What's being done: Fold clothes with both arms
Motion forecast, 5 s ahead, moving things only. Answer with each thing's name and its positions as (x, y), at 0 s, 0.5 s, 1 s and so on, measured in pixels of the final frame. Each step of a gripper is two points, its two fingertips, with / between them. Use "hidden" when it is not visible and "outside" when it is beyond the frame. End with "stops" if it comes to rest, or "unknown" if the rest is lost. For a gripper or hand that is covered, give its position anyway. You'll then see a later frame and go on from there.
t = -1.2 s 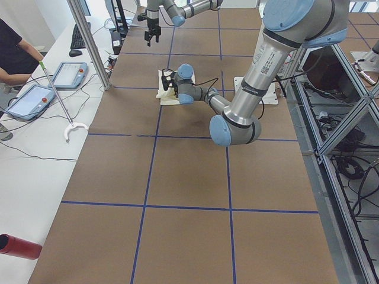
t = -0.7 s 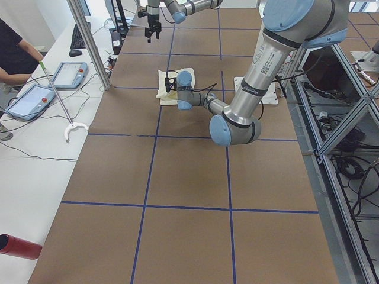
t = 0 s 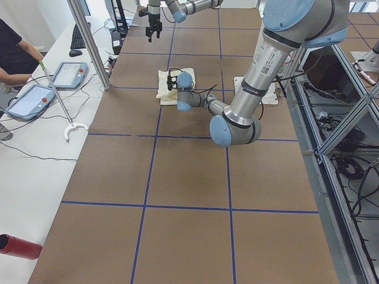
cream folded cloth: (176, 87) (178, 87) (180, 87) (182, 87) stops
robot's left gripper: (185, 92)/(184, 79) (195, 96)/(195, 83) (205, 90)/(205, 77) (204, 93)/(203, 78) (185, 110)/(186, 94) (147, 137)/(153, 121) (115, 169)/(127, 156) (132, 180)/(146, 165) (144, 199)/(156, 182) (154, 205)/(164, 186) (161, 200)/(169, 181)
robot's right gripper: (151, 42)/(158, 39) (151, 42)/(159, 39) (151, 42)/(159, 39) (152, 43)/(159, 39) (156, 45)/(162, 41) (159, 37)/(163, 33) (168, 24)/(168, 18) (182, 11)/(181, 6) (189, 9)/(189, 6) (190, 9)/(189, 5) (189, 5)/(189, 2)

